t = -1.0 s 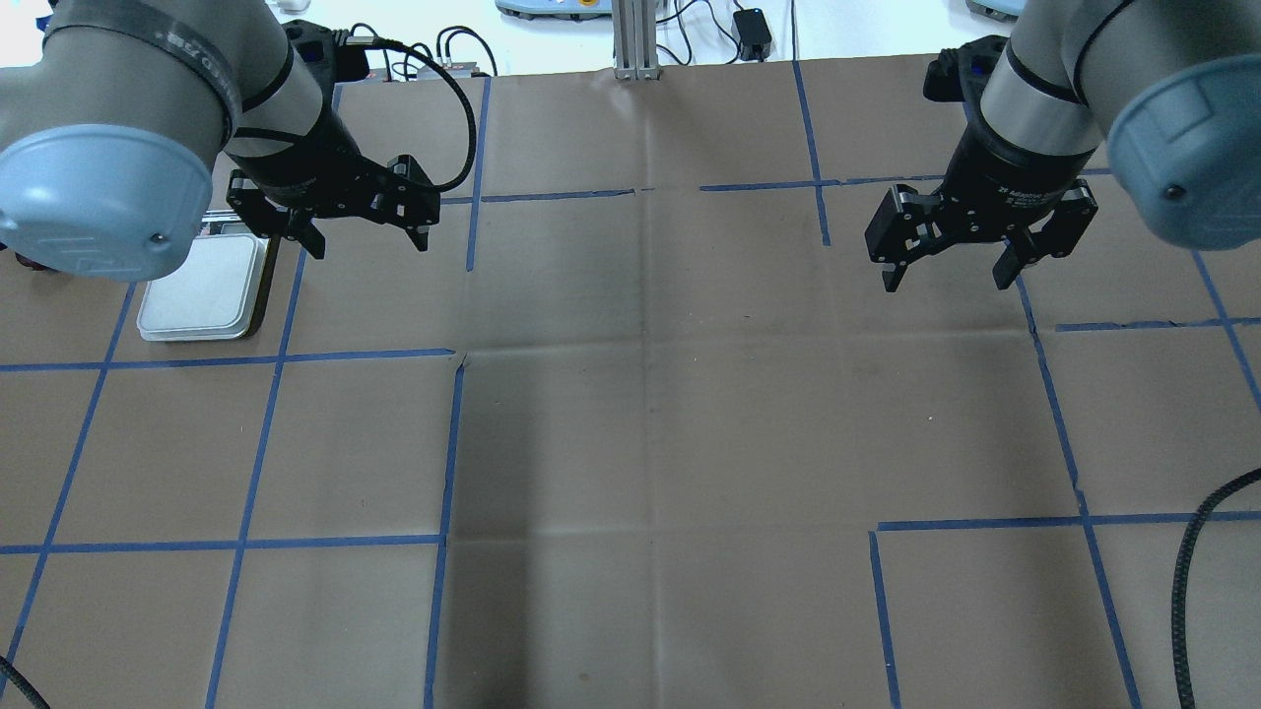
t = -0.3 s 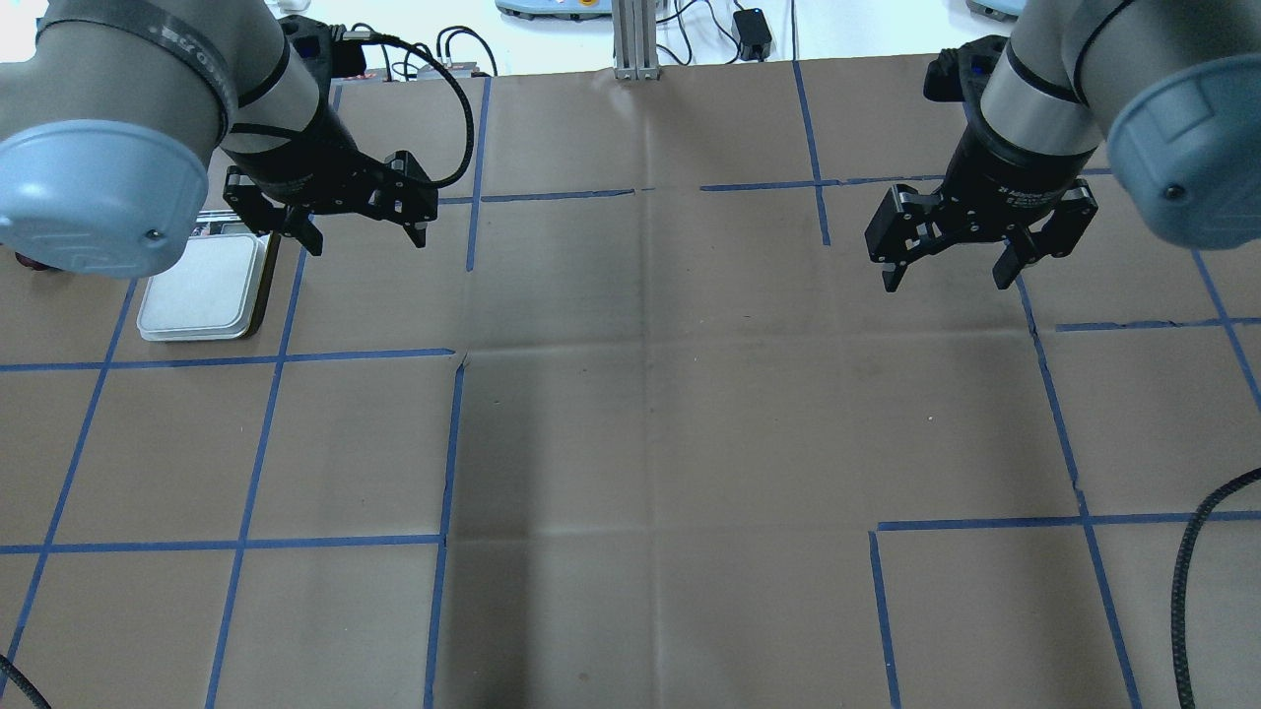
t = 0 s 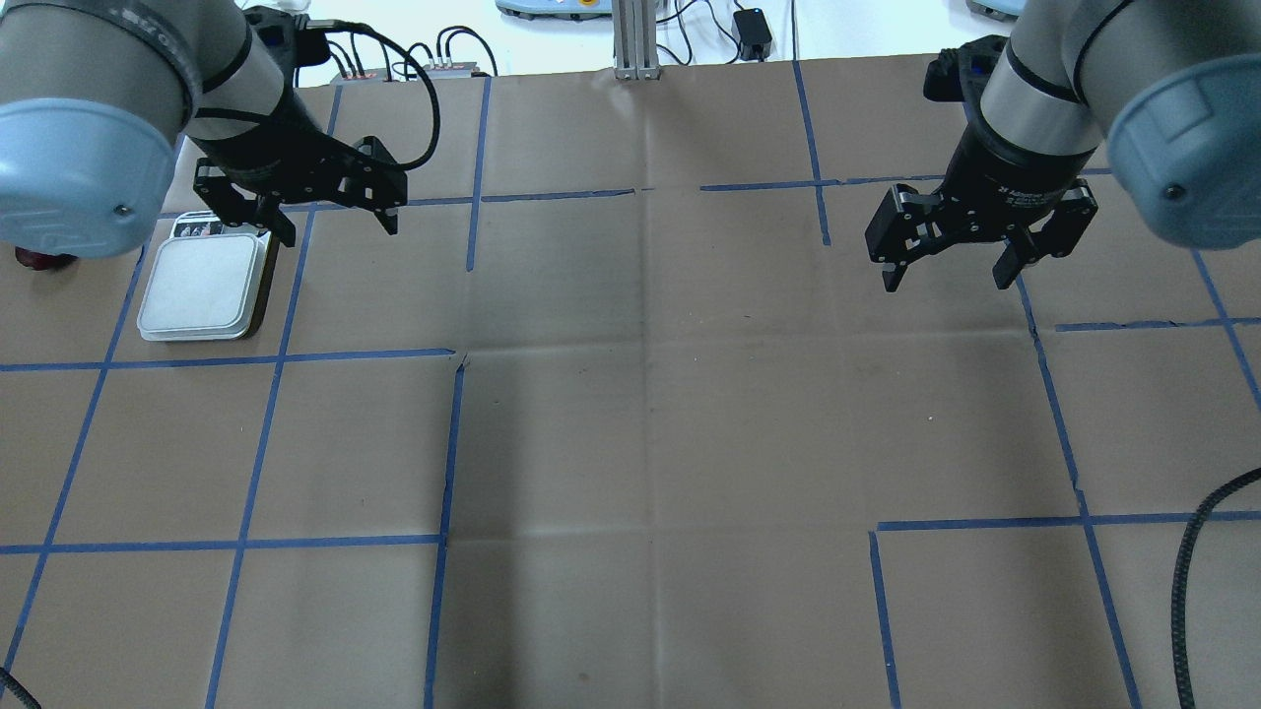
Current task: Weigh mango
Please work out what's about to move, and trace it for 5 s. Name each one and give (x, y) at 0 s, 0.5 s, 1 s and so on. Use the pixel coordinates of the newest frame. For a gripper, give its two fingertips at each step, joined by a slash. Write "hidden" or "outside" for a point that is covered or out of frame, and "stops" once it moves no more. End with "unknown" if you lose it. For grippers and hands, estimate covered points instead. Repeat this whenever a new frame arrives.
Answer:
red-yellow mango: (51, 232) (51, 232) (51, 232) (51, 232) (51, 232) (50, 232) (32, 222) (65, 222) (104, 223) (143, 225) (180, 259)
robot's left gripper: (294, 237)/(386, 225) (129, 213)/(216, 200) outside/(41, 183) outside/(16, 166) (18, 199)/(74, 196) (46, 224)/(98, 220) (40, 227)/(78, 224) (29, 193)/(70, 186) (90, 191)/(132, 180) (142, 228)/(184, 219) (181, 266)/(222, 258)

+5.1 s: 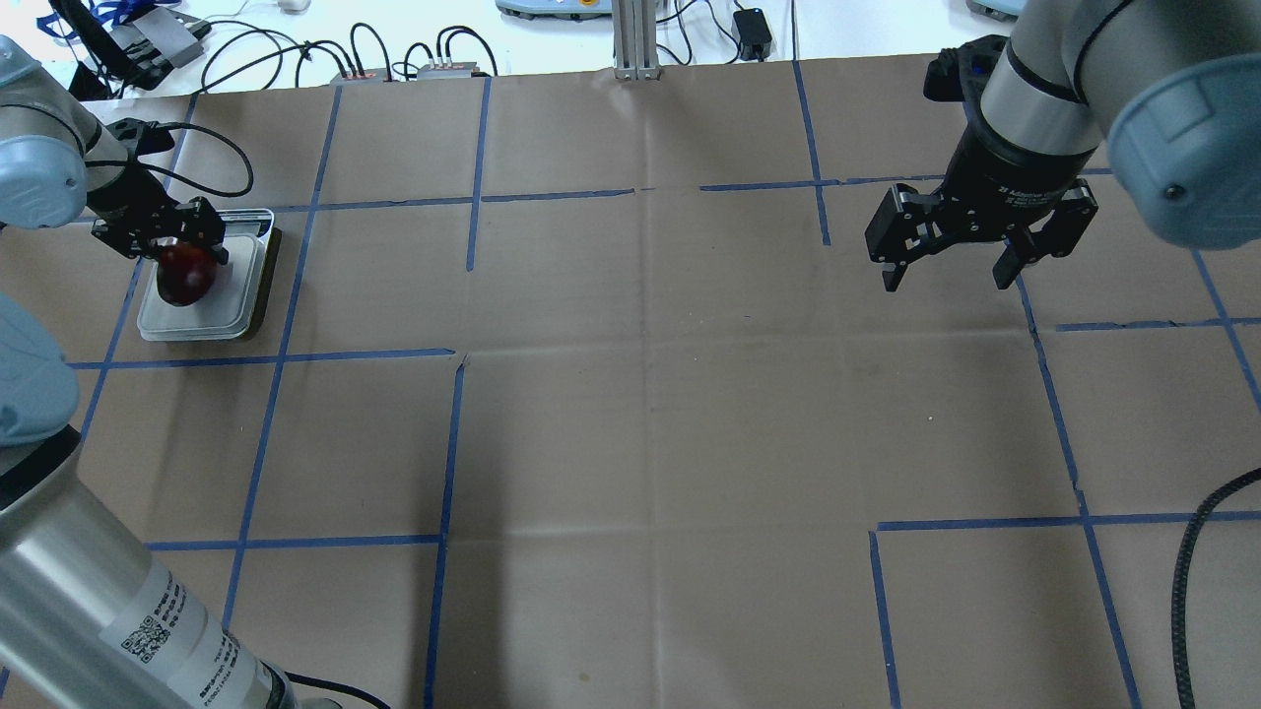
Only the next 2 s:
robot's left gripper: (182, 266)/(224, 259) (131, 234)/(198, 222) (153, 188)/(234, 167) (288, 209)/(378, 186) (317, 253)/(411, 233)

